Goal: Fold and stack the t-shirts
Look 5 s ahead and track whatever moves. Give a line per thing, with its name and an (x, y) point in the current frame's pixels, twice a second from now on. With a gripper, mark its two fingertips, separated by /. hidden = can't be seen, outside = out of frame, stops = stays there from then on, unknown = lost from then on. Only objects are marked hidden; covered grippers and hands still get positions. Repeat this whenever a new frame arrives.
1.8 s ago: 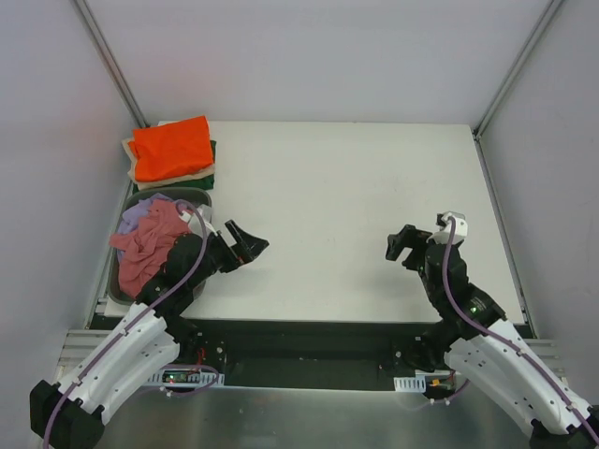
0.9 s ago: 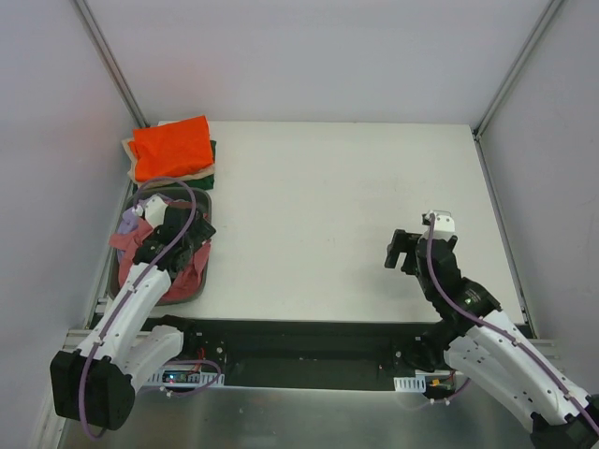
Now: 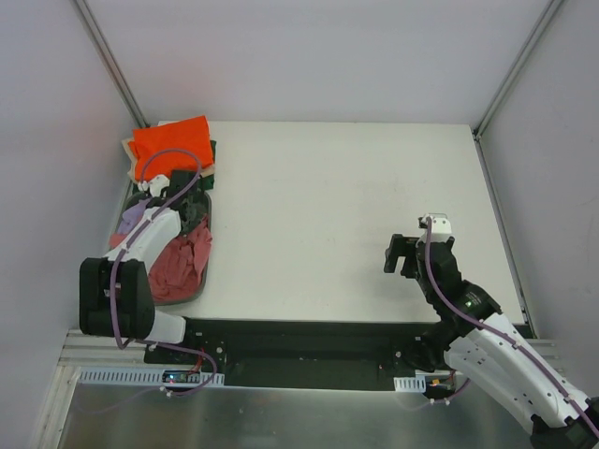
salmon-red t-shirt: (164, 250) (166, 227) (257, 199) (344, 193) (353, 224) (339, 245) (338, 244) (327, 231) (310, 210) (314, 191) (332, 157)
robot's left gripper: (188, 226)/(189, 226) (145, 142)/(145, 141) (298, 52)/(299, 52) (379, 85)/(381, 85) (259, 204)/(260, 204) (253, 228)/(254, 228) (252, 230)/(252, 230) (245, 206)/(246, 205) (198, 151)/(199, 151) (207, 95)/(208, 94) (228, 48)/(229, 47)
robot's right gripper: (388, 251)/(421, 252) (388, 251)/(421, 253) (391, 251)/(424, 253) (398, 250)/(432, 254) (393, 261)/(427, 263) (384, 274)/(415, 277) (377, 274)/(386, 276) (393, 236)/(393, 236) (425, 195)/(425, 195) (422, 135)/(422, 135) (451, 75)/(451, 75)

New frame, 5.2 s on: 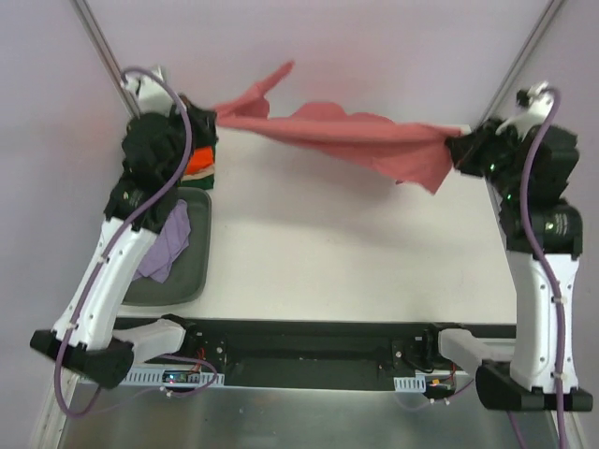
salmon-red t-shirt: (346, 136) (339, 211) (339, 208) (339, 204) (332, 202) (327, 205) (324, 206) (326, 203) (327, 206) stops
robot's left gripper: (212, 110)/(214, 110) (219, 239)/(248, 227) (259, 239)/(288, 232) (264, 226)/(291, 217) (250, 185)/(277, 175) (266, 198)/(294, 192) (265, 252)/(294, 248) (264, 224)/(292, 217) (257, 244)/(286, 239) (247, 288)/(273, 280) (258, 301)/(276, 296)
robot's right gripper: (450, 141)/(450, 141) (399, 254)/(428, 268) (384, 254)/(410, 266) (353, 288)/(381, 291) (267, 297)/(290, 292) (333, 232)/(359, 233) (417, 212)/(438, 224) (435, 242)/(437, 243) (422, 228)/(425, 229) (364, 226)/(394, 223) (390, 230)/(418, 243)

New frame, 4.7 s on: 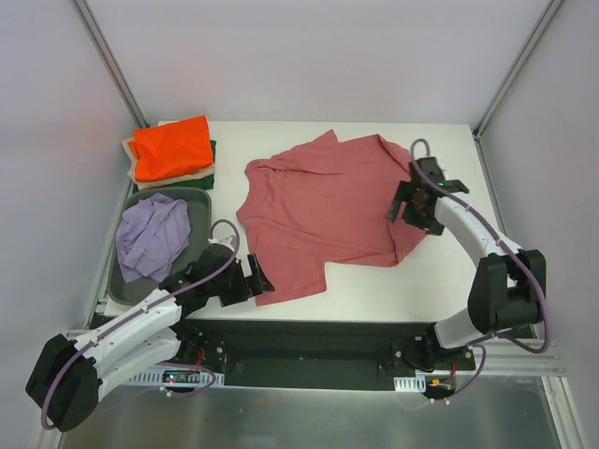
salmon-red t-shirt: (328, 210) (328, 210) (328, 210) (328, 210) (328, 210) (328, 210) (328, 210) (330, 213) (336, 223) (342, 231) (343, 232)
robot's left gripper: (248, 297)/(273, 288) (265, 299)/(274, 296) (266, 292)/(267, 292) (258, 291)/(259, 291) (258, 291)/(259, 291) (258, 291)/(259, 291) (255, 287)/(256, 287) (254, 283)/(255, 282) (252, 303)/(252, 303) (248, 311)/(249, 311) (233, 302)/(263, 292)
robot's right gripper: (394, 222)/(424, 232) (391, 226)/(419, 239) (391, 221)/(422, 230) (383, 207)/(403, 208) (390, 215)/(405, 215) (391, 213)/(399, 213) (417, 226)/(417, 226) (448, 249)/(448, 249) (466, 274)/(466, 274) (466, 287)/(471, 291) (463, 275)/(493, 297)

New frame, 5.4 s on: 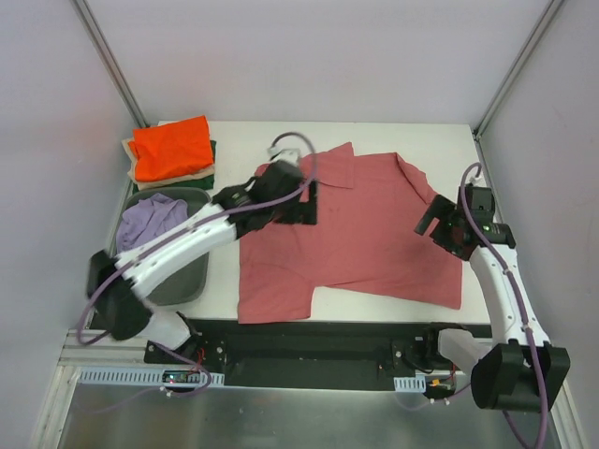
salmon-red t-shirt: (343, 232) (343, 232) (343, 232) (343, 232) (342, 230) (341, 229) (341, 229) (340, 228) (339, 225) stops
robot's left gripper: (280, 211)/(315, 214) (313, 173)/(329, 195) (311, 160)/(320, 180) (314, 171)/(315, 173) (301, 139)/(301, 139) (246, 120)/(272, 124) (277, 137)/(306, 140) (266, 212)/(293, 208) (255, 215)/(283, 210) (251, 215)/(279, 211) (250, 216)/(278, 212)
robot's right gripper: (419, 231)/(448, 248) (393, 237)/(417, 252) (391, 236)/(416, 251) (393, 238)/(418, 253) (394, 241)/(420, 256) (394, 243)/(420, 257) (401, 201)/(430, 209) (403, 184)/(430, 174) (414, 190)/(438, 178) (439, 163)/(467, 154) (439, 155)/(467, 152)

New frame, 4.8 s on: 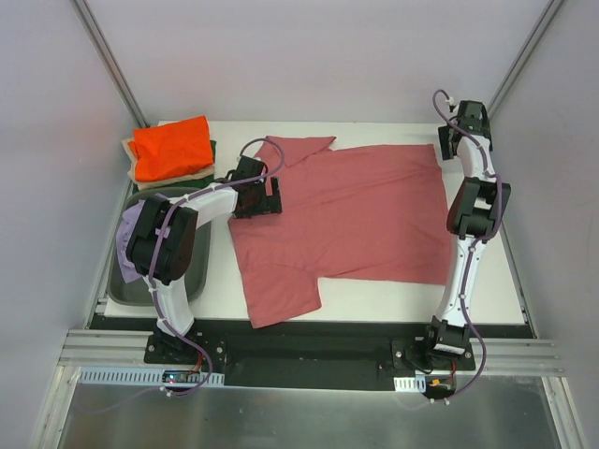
robot's left gripper: (249, 216)/(278, 212) (247, 217)/(276, 213) (260, 194)/(288, 191) (256, 178)/(283, 172) (260, 173)/(286, 167) (256, 247)/(286, 245) (263, 309)/(282, 309) (271, 310)/(280, 311) (275, 307)/(276, 307) (270, 306)/(270, 306) (270, 303)/(271, 303)
robot's right gripper: (454, 156)/(483, 151) (420, 159)/(449, 166) (408, 205)/(434, 218) (415, 202)/(440, 215) (424, 188)/(451, 200) (426, 238)/(453, 257) (425, 244)/(451, 263) (425, 244)/(451, 264) (440, 246)/(462, 270) (446, 262)/(460, 285) (451, 252)/(461, 269)

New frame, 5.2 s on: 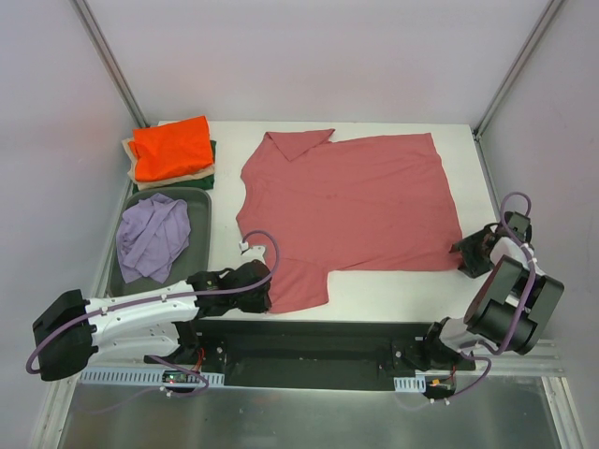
salmon-red t-shirt: (343, 213) (343, 213) (343, 219) (347, 216) (348, 208) (349, 199) (351, 192) (352, 191) (352, 191) (352, 206) (352, 230)
robot's left gripper: (270, 304)/(271, 304) (270, 301)/(271, 301) (267, 308)/(268, 308) (276, 280)/(277, 280) (283, 226)/(284, 226) (275, 196)/(276, 195) (270, 189)/(271, 189) (266, 188)/(273, 185) (265, 202)/(292, 192) (265, 237)/(291, 227) (242, 272)/(270, 262)
robot's right gripper: (452, 252)/(461, 267) (455, 257)/(456, 259) (456, 267)/(456, 267) (450, 268)/(450, 268) (452, 247)/(452, 247) (453, 229)/(453, 229) (454, 216)/(454, 216) (451, 199)/(459, 208) (436, 194)/(459, 214) (403, 207)/(426, 223) (402, 252)/(425, 271)

